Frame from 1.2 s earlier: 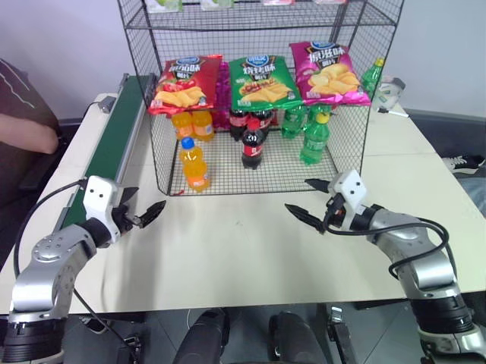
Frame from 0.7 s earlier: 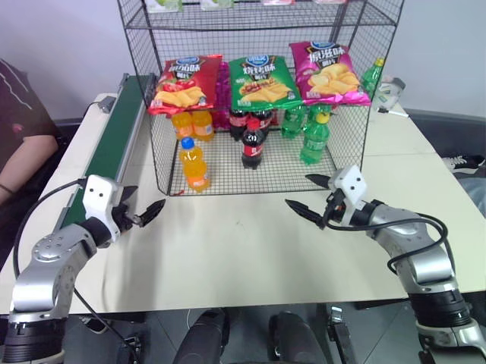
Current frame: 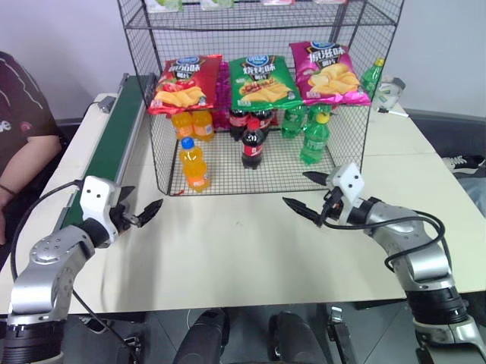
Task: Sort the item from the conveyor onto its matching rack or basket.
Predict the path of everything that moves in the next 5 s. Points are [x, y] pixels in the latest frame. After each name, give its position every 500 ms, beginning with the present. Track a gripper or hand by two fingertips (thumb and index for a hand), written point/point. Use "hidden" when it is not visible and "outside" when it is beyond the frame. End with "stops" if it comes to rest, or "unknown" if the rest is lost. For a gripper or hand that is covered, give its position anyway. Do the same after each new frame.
orange soda bottle with blue cap: [194, 165] [194, 165] [160, 148] [98, 84] [98, 71] [114, 72] [113, 79] [108, 90] [101, 103] [94, 116] [87, 130]
left gripper: [135, 187]/[163, 199] [132, 184]/[161, 196] [126, 181]/[155, 192] [103, 175]/[136, 181] [79, 178]/[115, 179] [56, 183]/[94, 181] [56, 186]/[94, 184] [58, 183]/[96, 182] [58, 181]/[95, 180] [54, 182]/[92, 180] [50, 182]/[89, 180]
right gripper: [302, 174]/[282, 197] [299, 171]/[279, 195] [297, 170]/[278, 194] [294, 167]/[275, 192] [287, 168]/[267, 192] [277, 169]/[257, 194] [274, 167]/[254, 192] [274, 166]/[254, 191] [274, 165]/[254, 190] stops
hand on the right: outside [185, 142]/[199, 139] [136, 114]/[152, 113] [82, 60]/[92, 55] [57, 64]/[66, 63] [37, 83]/[48, 89] outside outside outside outside outside

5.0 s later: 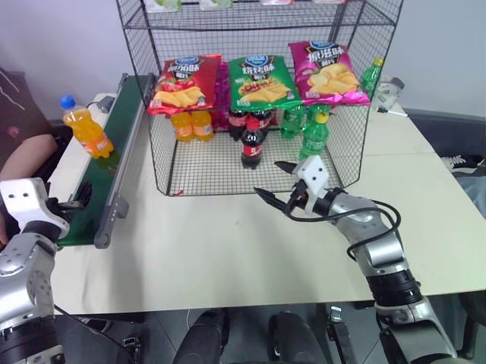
orange soda bottle with blue cap: [87, 130] [78, 148] [67, 167] [55, 189] [88, 154] [136, 147] [189, 163] [201, 157] [195, 159] [191, 162] [191, 162]
left gripper: [50, 182]/[89, 180] [46, 182]/[84, 179] [38, 182]/[79, 177] [40, 181]/[74, 176] [70, 147]/[106, 144] [120, 137]/[152, 137] [177, 152]/[201, 153] [188, 148]/[211, 148] [181, 148]/[205, 147] [175, 148]/[200, 148] [174, 148]/[199, 150]
right gripper: [273, 163]/[253, 187] [273, 163]/[253, 187] [273, 162]/[253, 187] [273, 162]/[252, 187] [272, 162]/[252, 187] [276, 160]/[255, 186] [283, 159]/[262, 184] [288, 159]/[265, 184] stops
hand on the right: outside outside outside outside outside [38, 175]/[43, 182] [33, 197]/[37, 203] [15, 231]/[18, 236] outside outside outside

